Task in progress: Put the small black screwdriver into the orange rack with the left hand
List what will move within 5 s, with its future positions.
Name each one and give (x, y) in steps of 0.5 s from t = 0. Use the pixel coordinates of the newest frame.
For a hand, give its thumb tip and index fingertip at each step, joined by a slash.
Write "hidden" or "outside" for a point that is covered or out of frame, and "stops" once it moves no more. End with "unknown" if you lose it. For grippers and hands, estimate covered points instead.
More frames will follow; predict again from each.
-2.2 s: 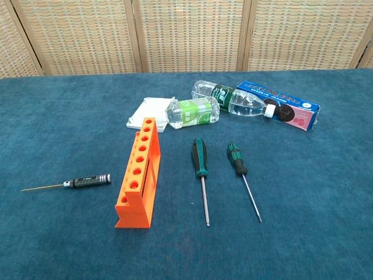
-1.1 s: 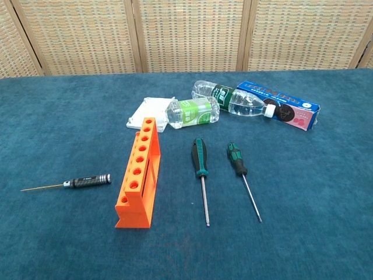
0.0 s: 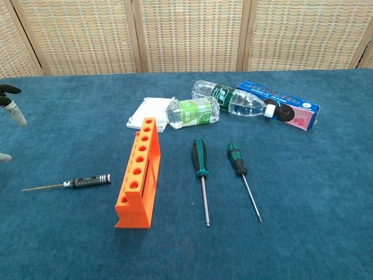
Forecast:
small black screwdriver: (78, 183) (78, 183) (78, 183) (78, 183) (78, 183) (78, 183) (77, 183) (82, 170) (86, 132) (90, 91) (121, 76)
left robot hand: (10, 158)/(24, 124) (53, 166)/(61, 137) (81, 174)/(86, 149) (94, 184)/(97, 162) (104, 187)/(105, 167) (108, 188)/(108, 171) (107, 185)/(105, 174) (109, 169)/(107, 157) (108, 119)/(104, 109) (106, 64)/(100, 55) (133, 43)/(127, 34)

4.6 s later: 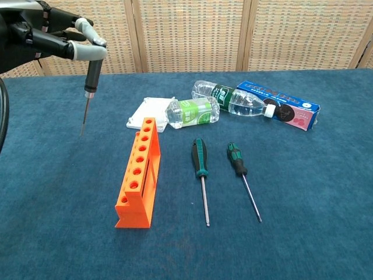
small black screwdriver: (91, 82) (129, 75) (142, 79) (150, 86) (152, 98) (148, 112) (145, 122) (144, 127) (144, 130) stops
left robot hand: (105, 53)/(100, 44) (140, 40)/(134, 32) (154, 45)/(148, 36) (163, 53)/(157, 44) (165, 67)/(159, 58) (159, 84)/(153, 75) (153, 96)/(147, 87) (153, 103)/(147, 94) (153, 106)/(147, 97) stops

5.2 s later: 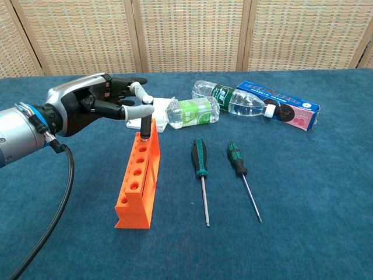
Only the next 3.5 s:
left robot hand: (153, 109)/(147, 100) (152, 108)/(146, 99) (151, 108)/(145, 99) (148, 110)/(146, 100) (140, 103)/(145, 88) (122, 69)/(130, 45) (64, 71)/(77, 31) (9, 118)/(26, 64)

